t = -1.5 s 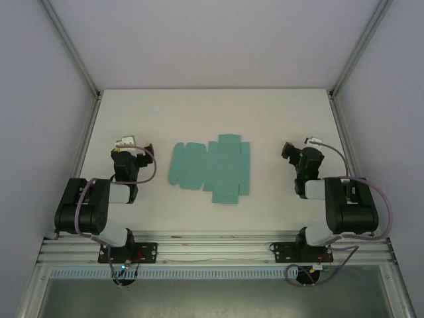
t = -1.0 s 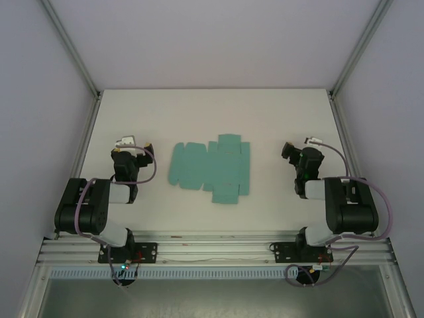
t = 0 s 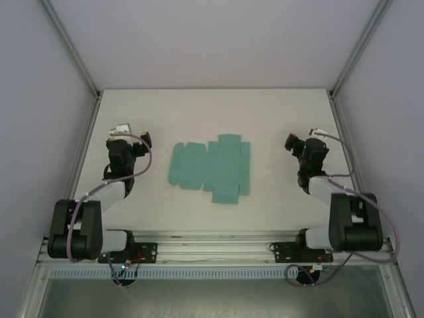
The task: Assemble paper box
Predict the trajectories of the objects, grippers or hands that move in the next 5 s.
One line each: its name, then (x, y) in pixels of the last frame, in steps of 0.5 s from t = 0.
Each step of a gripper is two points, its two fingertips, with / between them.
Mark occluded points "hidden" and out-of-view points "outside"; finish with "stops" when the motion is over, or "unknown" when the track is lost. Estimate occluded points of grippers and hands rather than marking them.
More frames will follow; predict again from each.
teal paper box: (212, 168) (212, 166) (212, 165) (211, 164) (211, 163) (211, 149) (212, 137) (213, 127) (221, 139) (216, 160) (219, 170)
robot's left gripper: (122, 134)/(146, 132) (154, 141)/(175, 139) (165, 156)/(184, 153) (174, 159)/(190, 157) (180, 159)/(186, 156) (185, 148)/(186, 148) (181, 127)/(181, 127) (180, 126)/(180, 126) (161, 137)/(176, 132) (151, 153)/(169, 146) (165, 141)/(182, 134)
robot's right gripper: (290, 136)/(314, 139) (248, 141)/(265, 141) (233, 167)/(240, 167) (235, 162)/(240, 162) (236, 162)/(240, 162) (237, 157)/(248, 156) (253, 130)/(262, 130) (251, 133)/(253, 133) (253, 140)/(253, 140) (241, 142)/(241, 142) (231, 144)/(231, 144)

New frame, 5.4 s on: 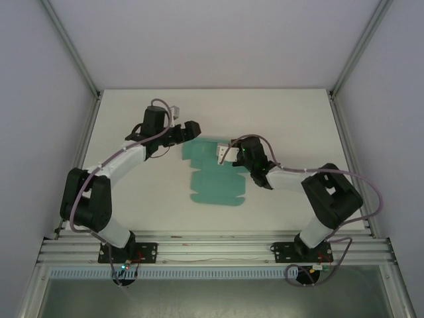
teal paper box: (217, 170) (217, 169) (217, 169) (217, 169) (217, 168) (216, 167) (216, 165) (216, 165) (217, 160) stops
robot's left gripper: (187, 134)/(202, 130) (204, 135)/(213, 133) (207, 139)/(215, 136) (218, 138)/(220, 136) (213, 140)/(221, 135) (172, 148)/(191, 143) (168, 158)/(188, 156) (184, 155)/(200, 154) (198, 151)/(206, 151) (204, 147)/(204, 147) (198, 148)/(207, 148)
robot's right gripper: (227, 142)/(227, 142) (228, 141)/(228, 141) (228, 141)/(228, 141) (230, 141)/(230, 141) (230, 141)/(230, 141) (230, 141)/(230, 141) (231, 140)/(231, 139) (230, 140)/(230, 140) (233, 137)/(233, 137) stops

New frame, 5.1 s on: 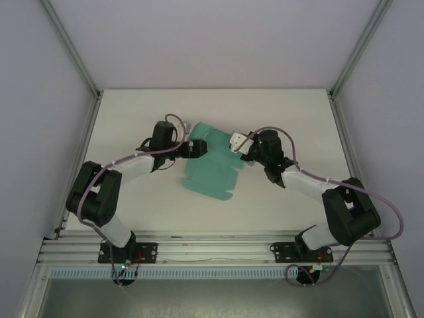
teal paper box: (217, 160) (220, 165) (221, 163) (222, 160) (224, 159) (225, 158) (225, 162) (224, 164) (222, 163) stops
robot's left gripper: (195, 147)/(209, 147) (168, 136)/(188, 135) (160, 137)/(178, 130) (190, 138)/(199, 137) (192, 145)/(200, 145) (199, 142)/(208, 145) (201, 143)/(210, 148) (200, 152)/(209, 158) (200, 147)/(208, 153) (199, 150)/(206, 154) (198, 152)/(205, 156)
robot's right gripper: (234, 137)/(234, 137) (230, 142)/(230, 142) (224, 138)/(224, 138) (224, 134)/(224, 134) (226, 134)/(226, 134) (226, 132)/(226, 132) (229, 139)/(229, 139) (228, 142)/(228, 142) (224, 138)/(224, 138) (224, 141)/(224, 141) (222, 143)/(222, 143)

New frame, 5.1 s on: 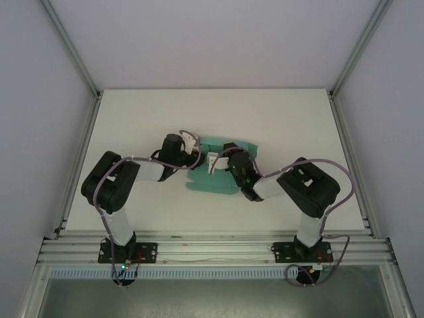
teal paper box: (220, 164) (219, 163) (218, 162) (216, 161) (212, 157) (209, 154) (208, 152) (209, 154) (210, 157) stops
robot's left gripper: (200, 150)/(206, 155) (204, 145)/(205, 146) (203, 144)/(207, 146) (202, 143)/(203, 144) (198, 142)/(199, 142) (202, 142)/(203, 142) (201, 136)/(202, 136) (202, 138)/(203, 138) (196, 145)/(197, 145) (198, 144)/(199, 144) (201, 144)/(202, 145)
robot's right gripper: (222, 143)/(222, 143) (222, 142)/(222, 142) (222, 142)/(222, 142) (220, 143)/(220, 139) (236, 139)/(253, 121) (238, 142)/(243, 138) (238, 141)/(238, 141) (237, 143)/(237, 143) (236, 144)/(249, 136) (229, 134)/(246, 123) (224, 135)/(243, 125)

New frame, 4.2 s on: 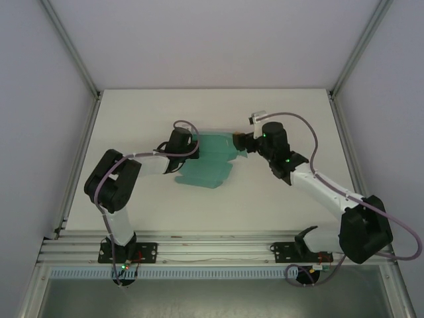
robot's right gripper: (233, 135)/(251, 125) (227, 141)/(243, 130) (225, 133)/(246, 123) (243, 147)/(267, 139) (242, 155)/(264, 148) (229, 147)/(250, 140) (239, 147)/(262, 138) (265, 143)/(282, 138) (249, 147)/(254, 141) (234, 153)/(237, 146) (225, 150)/(232, 143)

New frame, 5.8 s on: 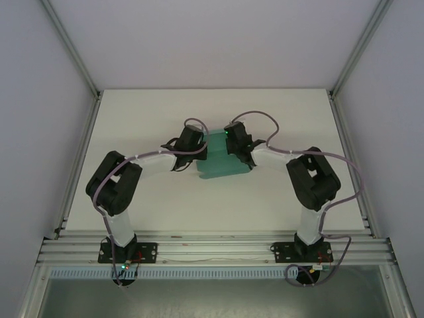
teal paper box: (222, 153) (226, 152) (223, 151) (220, 153) (218, 157) (207, 172) (209, 174) (216, 169) (215, 172) stops
robot's left gripper: (204, 147)/(205, 147) (209, 145)/(210, 145) (206, 146)/(207, 146) (205, 145)/(206, 145) (210, 142)/(211, 142) (214, 151)/(214, 152) (216, 161)/(216, 162) (218, 157)/(218, 158) (219, 146)/(219, 163) (225, 130)/(229, 154) (161, 109)/(187, 113)
robot's right gripper: (233, 139)/(234, 139) (240, 136)/(241, 136) (233, 137)/(241, 135) (223, 143)/(242, 134) (241, 130)/(265, 125) (264, 146)/(290, 145) (267, 149)/(292, 149) (267, 150)/(292, 150) (266, 152)/(291, 151) (266, 153)/(291, 152) (233, 159)/(250, 145)

